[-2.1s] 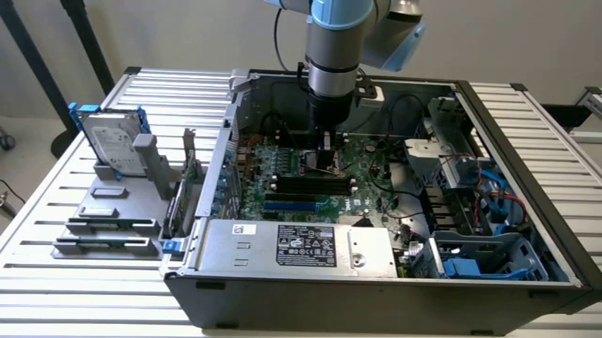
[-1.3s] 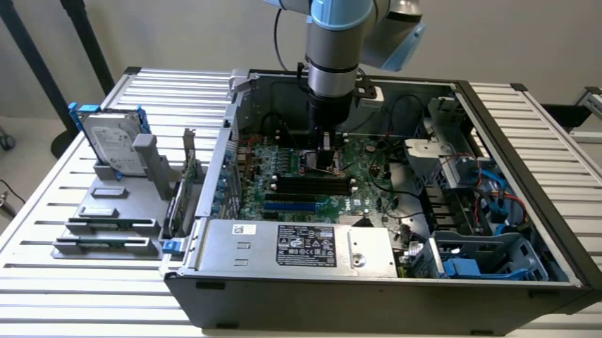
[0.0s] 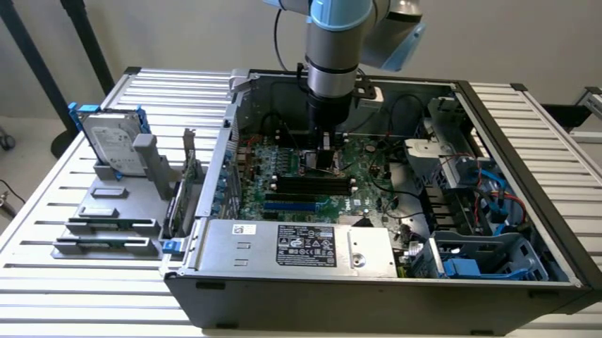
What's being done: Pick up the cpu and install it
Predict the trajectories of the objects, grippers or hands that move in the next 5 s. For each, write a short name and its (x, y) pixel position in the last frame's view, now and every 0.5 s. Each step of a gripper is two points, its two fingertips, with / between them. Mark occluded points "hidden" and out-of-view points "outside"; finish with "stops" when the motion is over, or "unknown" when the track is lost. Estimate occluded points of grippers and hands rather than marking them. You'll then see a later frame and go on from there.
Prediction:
gripper: (321, 173)/(320, 157) (321, 174)/(320, 156) (321, 173)/(320, 155) (322, 170)/(321, 152) (320, 167)/(319, 148) (312, 163)/(312, 151) (301, 160)/(301, 154) (295, 156)/(295, 155) stops

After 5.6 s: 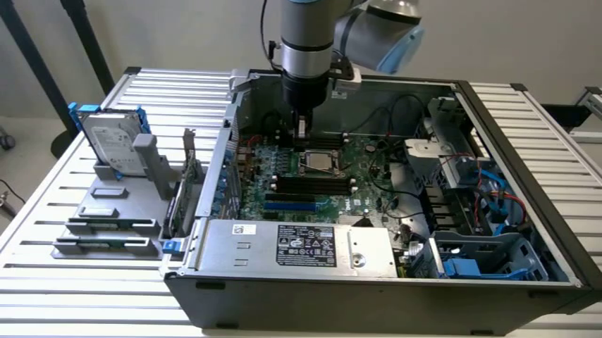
gripper: (301, 152)/(301, 152) (310, 149)/(310, 149) (315, 147)/(315, 147) (319, 145)/(319, 144) (329, 142)/(329, 142) (341, 141)/(341, 141) (352, 141)/(352, 141) (364, 141)/(364, 140) (376, 141)/(376, 141) (380, 149)/(380, 149) (375, 154)/(375, 153)

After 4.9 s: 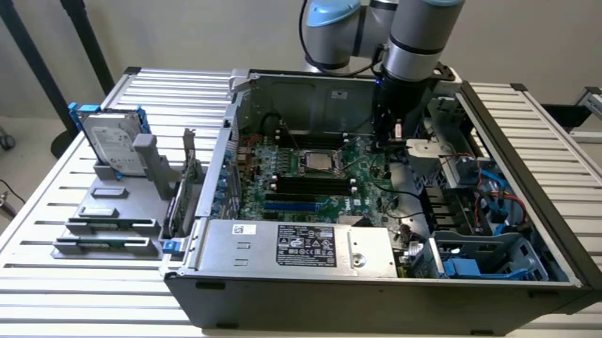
metal CPU socket load plate: (351, 154) (351, 154) (351, 154) (350, 154) (349, 153) (346, 152) (342, 152) (339, 151) (336, 150) (332, 151) (328, 152)
gripper: (377, 154)/(377, 153) (372, 152)/(372, 152) (370, 150)/(370, 150) (368, 152)/(368, 152) (366, 153)/(365, 153) (361, 152)/(360, 152) (354, 152)/(354, 151) (347, 150)/(347, 150) (337, 150)/(337, 150) (329, 150)/(329, 149) (322, 149)/(322, 149)

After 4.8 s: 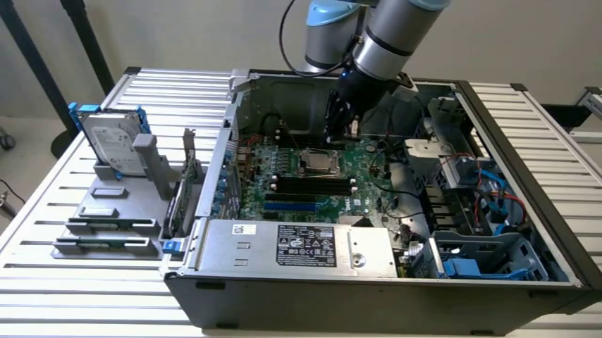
metal CPU socket load plate: (329, 151) (327, 152) (325, 154) (323, 155) (322, 157) stops
gripper: (325, 149)/(325, 149) (319, 150)/(319, 150) (318, 152)/(318, 152) (315, 154)/(315, 153) (309, 155)/(309, 155) (304, 157)/(304, 156) (302, 158)/(302, 158) (302, 159)/(302, 159) stops

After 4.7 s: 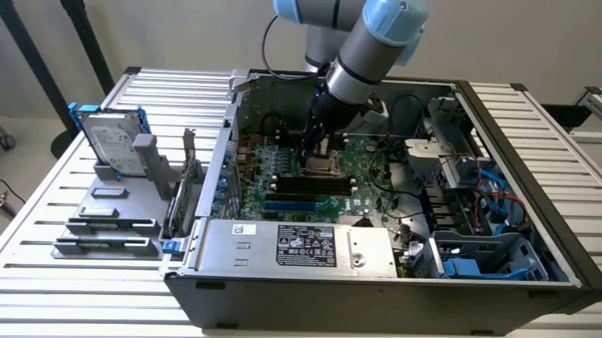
gripper: (301, 162)/(301, 162) (301, 163)/(301, 163) (301, 164)/(301, 164) (301, 162)/(301, 162) (300, 159)/(300, 159) (293, 157)/(293, 157) (285, 155)/(285, 155) (278, 149)/(278, 149) (272, 143)/(272, 143) stops

